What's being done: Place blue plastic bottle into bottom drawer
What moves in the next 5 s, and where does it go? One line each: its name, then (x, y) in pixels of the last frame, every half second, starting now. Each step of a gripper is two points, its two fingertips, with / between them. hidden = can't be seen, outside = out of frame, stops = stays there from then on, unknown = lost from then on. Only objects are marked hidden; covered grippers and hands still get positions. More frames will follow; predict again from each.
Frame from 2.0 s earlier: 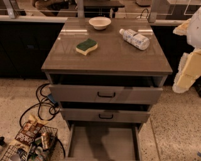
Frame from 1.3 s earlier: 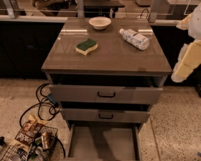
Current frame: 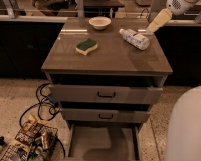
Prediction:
robot gripper with yellow fingers: (149, 32)/(154, 25) (147, 33)/(152, 26) (138, 34)/(145, 27) (130, 37)/(138, 28) (123, 42)/(133, 30) (125, 46)/(136, 32) (125, 47)/(137, 32) (125, 48)/(136, 34) (128, 46)/(138, 35) (130, 44)/(139, 35) (132, 43)/(139, 35)

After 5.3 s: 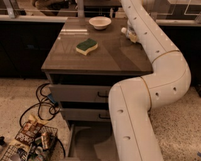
clear plastic bottle with blue label: (137, 37) (142, 31) (148, 26) (153, 27) (154, 39) (154, 38) (156, 36) (159, 35) (164, 33) (168, 32) (165, 34)
robot gripper with yellow fingers: (134, 42)/(140, 35) (138, 36)/(144, 29) (144, 32)/(150, 24) (149, 32)/(156, 24) (150, 43)/(157, 35) (150, 42)/(157, 34) (152, 42)/(160, 33) (156, 41)/(164, 32) (161, 39)/(170, 29) (165, 36)/(175, 27) (162, 38)/(173, 29)

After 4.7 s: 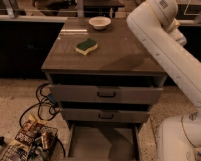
clear plastic bottle with blue label: (170, 31) (165, 34) (169, 33) (176, 29) (180, 21) (181, 15) (181, 13) (173, 14) (169, 14) (166, 16) (160, 21)
robot gripper with yellow fingers: (167, 36)/(176, 26) (162, 38)/(173, 29) (163, 37)/(174, 29) (165, 34)/(178, 27) (169, 24)/(180, 19) (170, 15)/(178, 14) (169, 13)/(176, 12) (162, 15)/(170, 13) (158, 15)/(166, 12) (155, 16)/(164, 12) (150, 19)/(160, 13)

